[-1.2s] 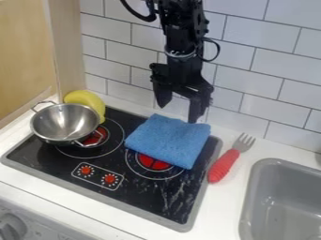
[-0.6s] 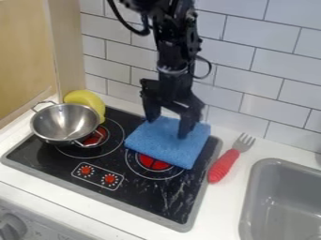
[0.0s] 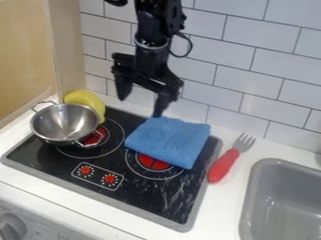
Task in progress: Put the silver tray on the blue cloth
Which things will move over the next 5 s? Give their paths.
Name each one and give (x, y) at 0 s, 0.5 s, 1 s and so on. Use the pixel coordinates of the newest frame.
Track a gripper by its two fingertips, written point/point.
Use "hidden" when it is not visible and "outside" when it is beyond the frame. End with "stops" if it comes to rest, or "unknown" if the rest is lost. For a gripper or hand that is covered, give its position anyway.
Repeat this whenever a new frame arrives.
silver two-handled bowl: (65, 124) (65, 124) (65, 124) (63, 124) (61, 125) (60, 125) (59, 125) (60, 124) (89, 112) (130, 108) (164, 116)
black robot gripper: (121, 100)/(155, 118) (103, 112)/(138, 130) (95, 121)/(128, 136) (92, 125)/(116, 135) (88, 129)/(104, 133) (85, 133)/(94, 132) (84, 132)/(93, 131) (85, 128)/(94, 128) (113, 118)/(122, 119) (153, 115)/(162, 118) (186, 124)/(194, 129)

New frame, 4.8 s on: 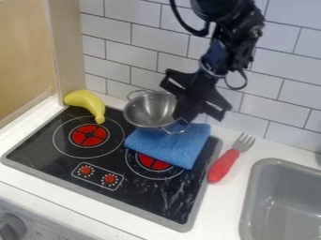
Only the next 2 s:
silver two-handled bowl: (154, 111) (175, 121) (176, 124) stops
black robot gripper: (176, 118)/(184, 123) (196, 129)/(204, 135) (194, 128)/(208, 137) (196, 124)/(219, 136) (200, 120)/(235, 133)

